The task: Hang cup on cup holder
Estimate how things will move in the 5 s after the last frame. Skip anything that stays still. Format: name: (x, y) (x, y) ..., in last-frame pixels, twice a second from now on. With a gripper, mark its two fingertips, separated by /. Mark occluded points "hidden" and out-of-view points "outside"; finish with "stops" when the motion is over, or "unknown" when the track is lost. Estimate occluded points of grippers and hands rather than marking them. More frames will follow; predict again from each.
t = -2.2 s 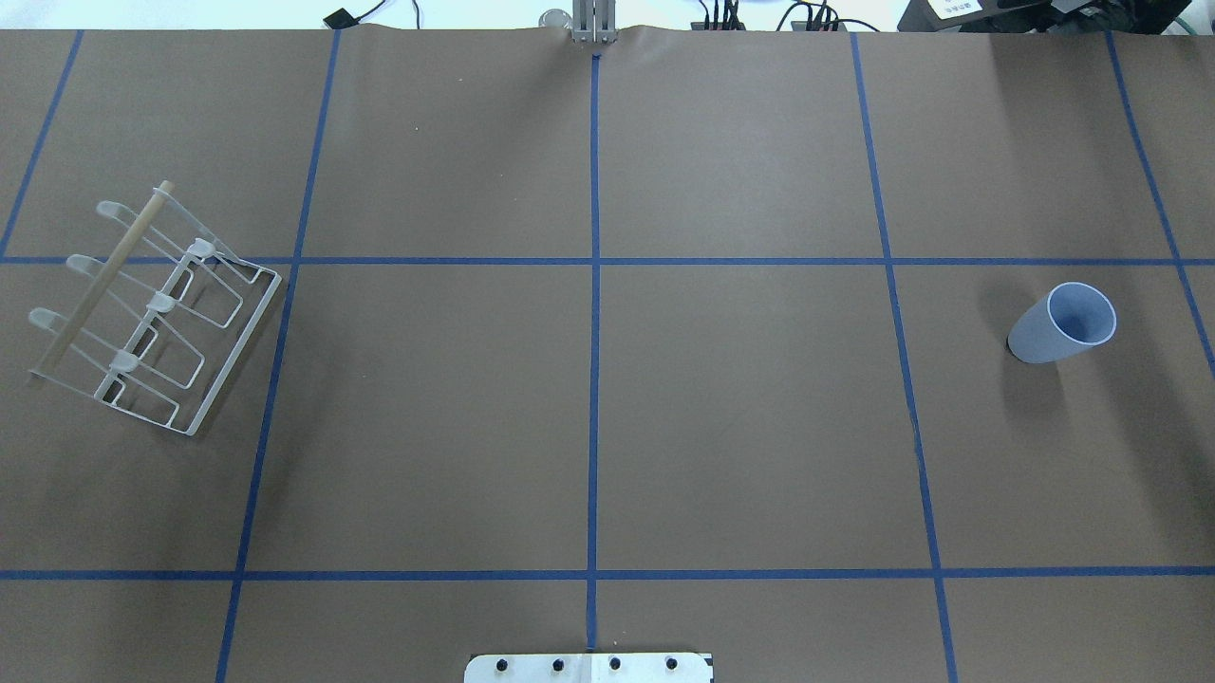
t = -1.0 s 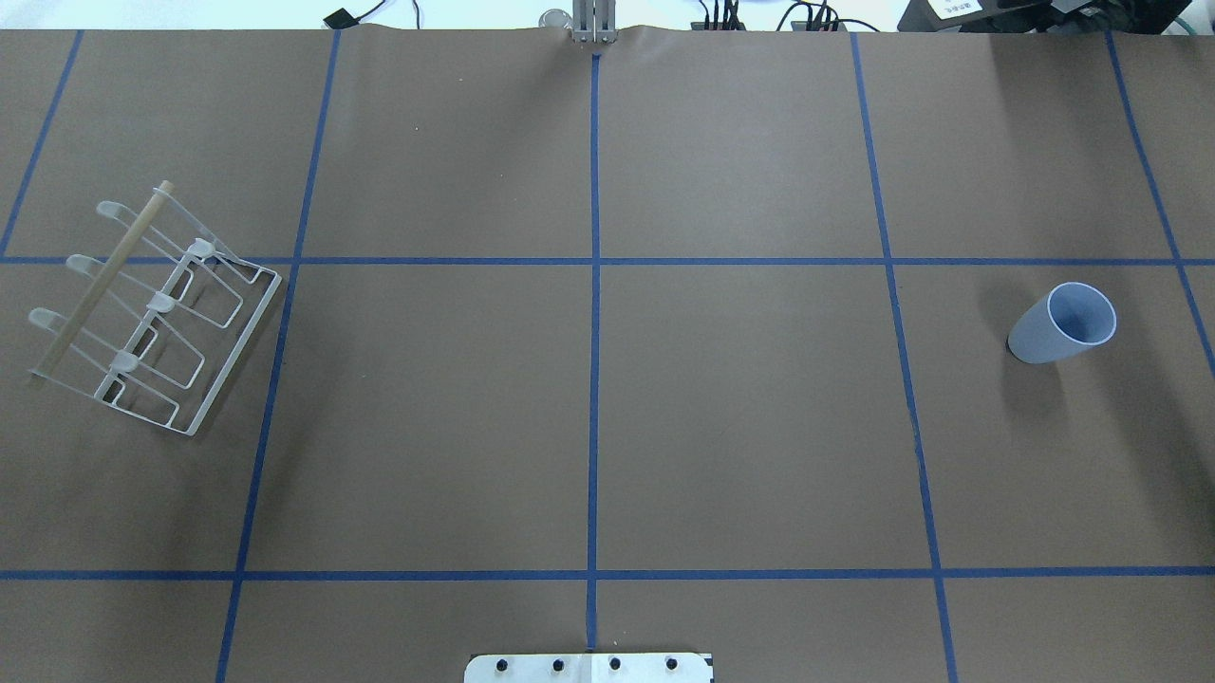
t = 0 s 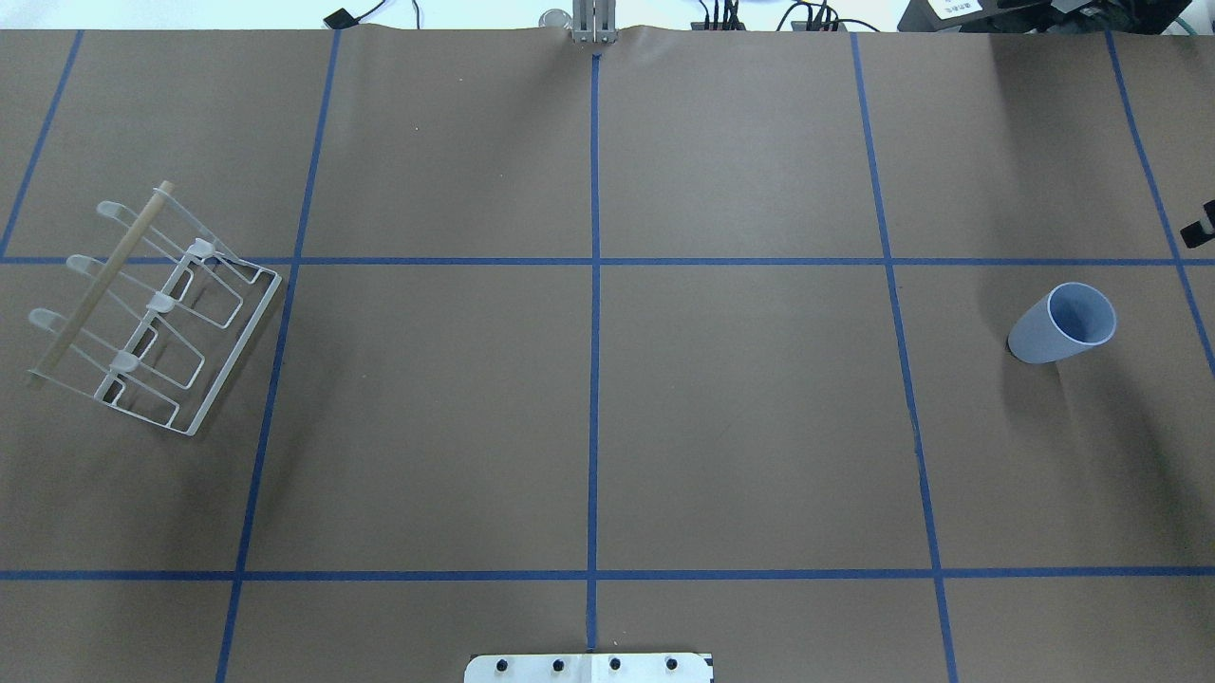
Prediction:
light blue cup: (1061, 323) (1061, 323) (1061, 323) (1061, 323) (1061, 323) (1063, 314) (1067, 286) (1010, 233) (951, 179) (891, 125) (823, 192)
robot's left gripper: outside outside outside outside outside outside outside outside outside (36, 101)/(80, 73) (185, 161)/(199, 110)
robot's right gripper: outside (1156, 268)/outside (1136, 292)/(1206, 280) (1130, 307)/(1199, 296) (1125, 318)/(1190, 307) (1142, 314)/(1151, 312) (1146, 274)/(1149, 273) (1083, 191)/(1087, 191) (973, 136)/(975, 137) (941, 126)/(943, 128) (874, 189)/(875, 192)

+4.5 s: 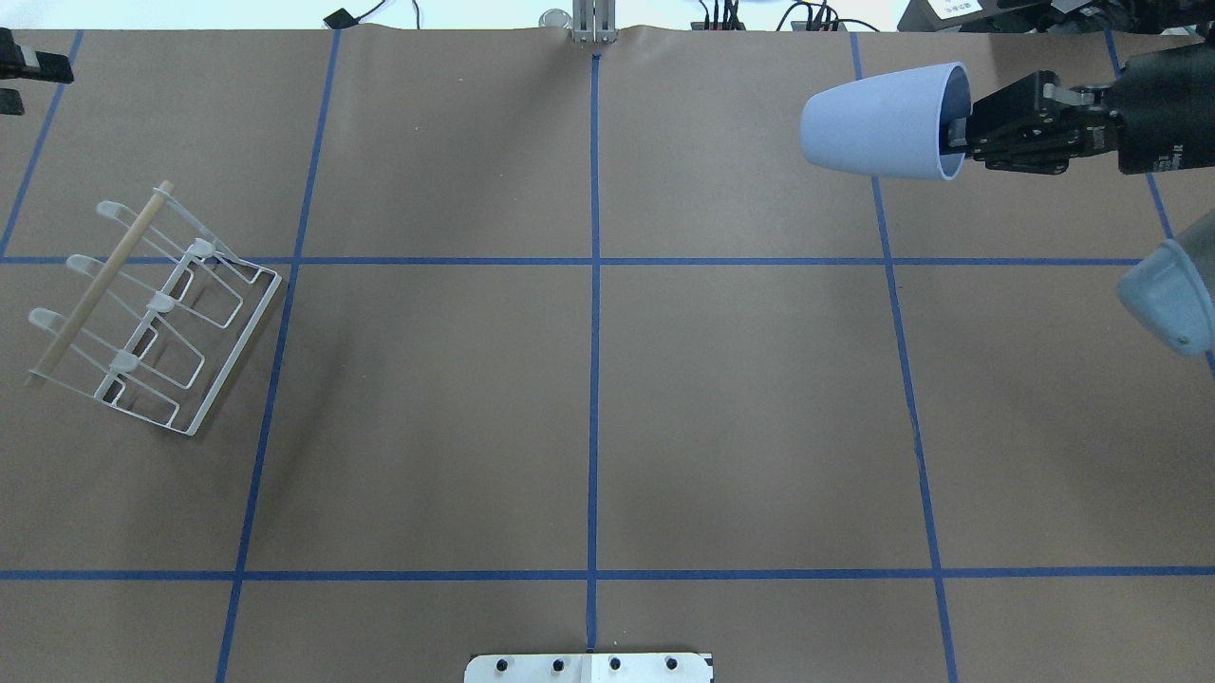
light blue cup: (887, 121) (818, 197) (753, 277) (715, 326) (692, 326) (682, 325) (680, 327) (680, 329) (681, 332) (676, 337) (647, 295)
robot's left gripper: (49, 106)/(89, 76) (196, 165)/(209, 112) (352, 192)/(357, 109) (502, 270)/(510, 176) (560, 302)/(568, 203) (588, 322)/(594, 221) (605, 348)/(613, 246) (623, 367)/(633, 264) (634, 371)/(644, 285) (631, 374)/(640, 296) (611, 346)/(617, 268)
robot's right gripper: (939, 128)/(940, 130) (867, 196)/(868, 199) (781, 295)/(781, 297) (742, 343)/(742, 345) (714, 340)/(714, 342) (707, 342)/(707, 345) (706, 343)/(706, 345) (705, 343)/(705, 345) (706, 343)/(705, 348) (729, 329)/(724, 363) (774, 322)/(767, 364)

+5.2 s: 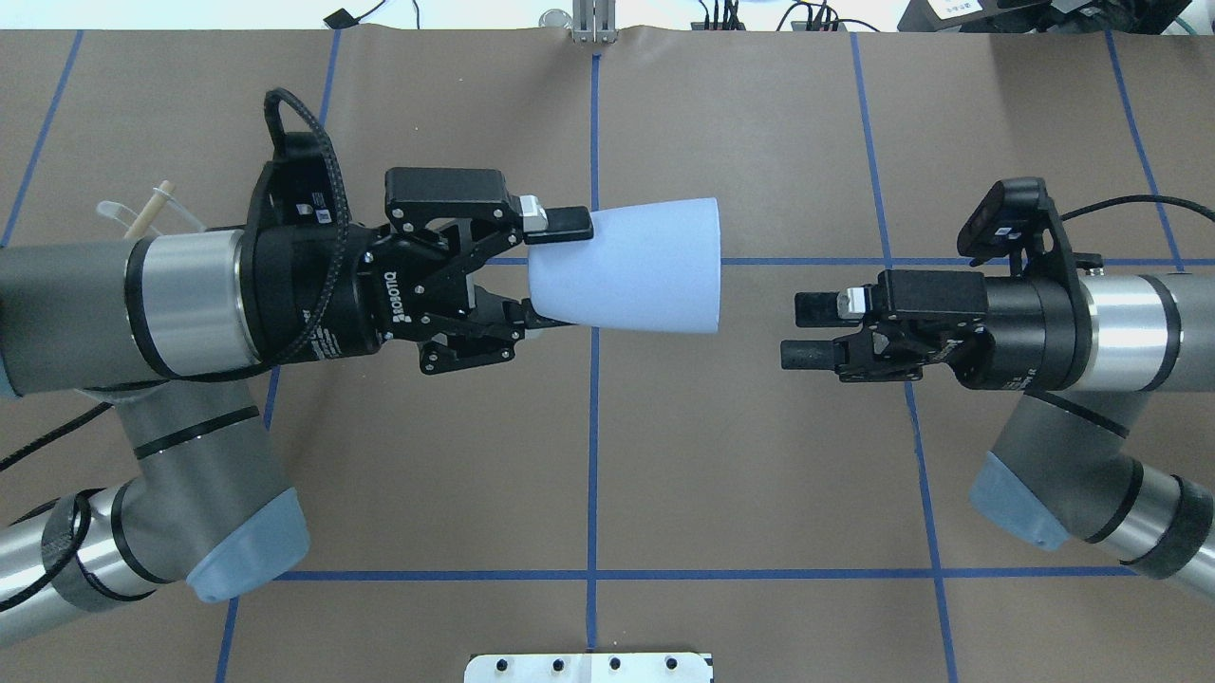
light blue cup: (628, 266) (552, 172) (453, 112) (333, 82) (221, 100) (128, 126) (108, 179) (97, 224) (139, 214) (149, 207) (163, 216)
robot's left gripper: (587, 307)/(591, 227) (514, 201)/(522, 125) (410, 131)/(438, 76) (288, 83)/(329, 46) (176, 93)/(223, 71) (74, 115)/(131, 106) (17, 174)/(82, 173) (53, 205)/(119, 206) (100, 190)/(165, 192) (110, 177)/(176, 181) (126, 187)/(190, 192)
robot's right gripper: (803, 303)/(795, 347) (914, 187)/(910, 231) (1025, 127)/(1053, 133) (1175, 113)/outside outside outside outside outside outside stops

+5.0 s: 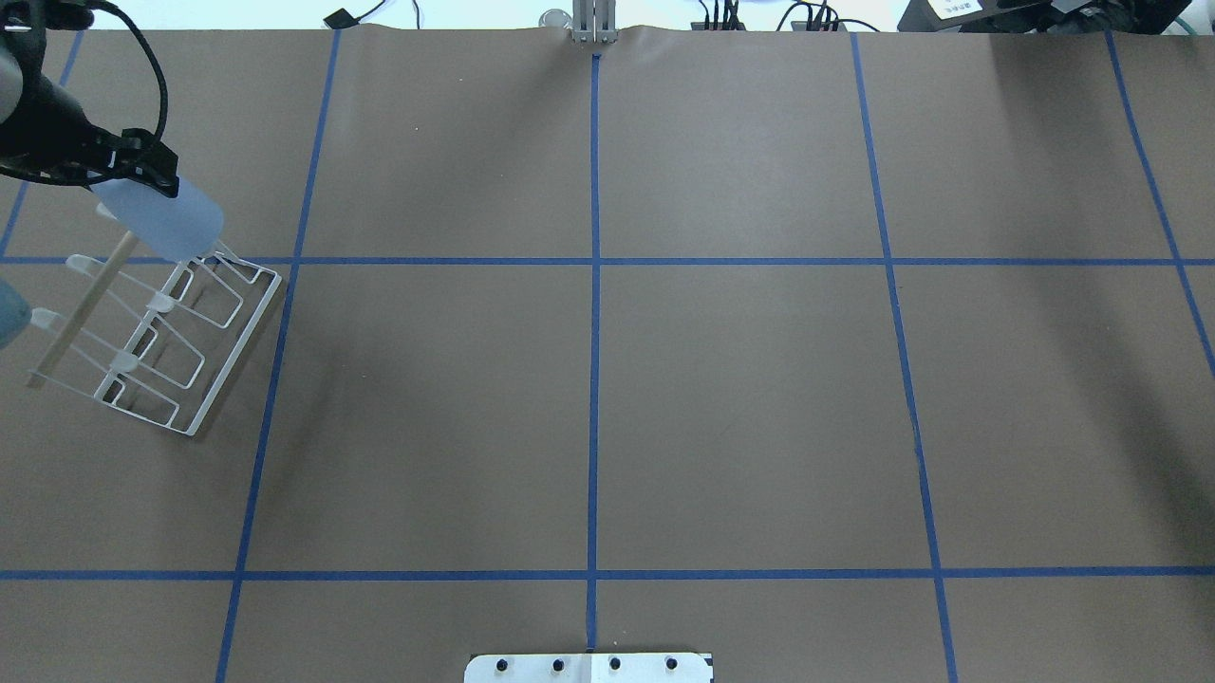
light blue cup: (161, 214) (179, 230) (204, 252) (229, 275) stops
robot's left gripper: (124, 185)/(188, 190) (142, 202)/(206, 208) (148, 210)/(211, 217) (129, 202)/(212, 214) outside/(70, 158) outside outside outside outside stops

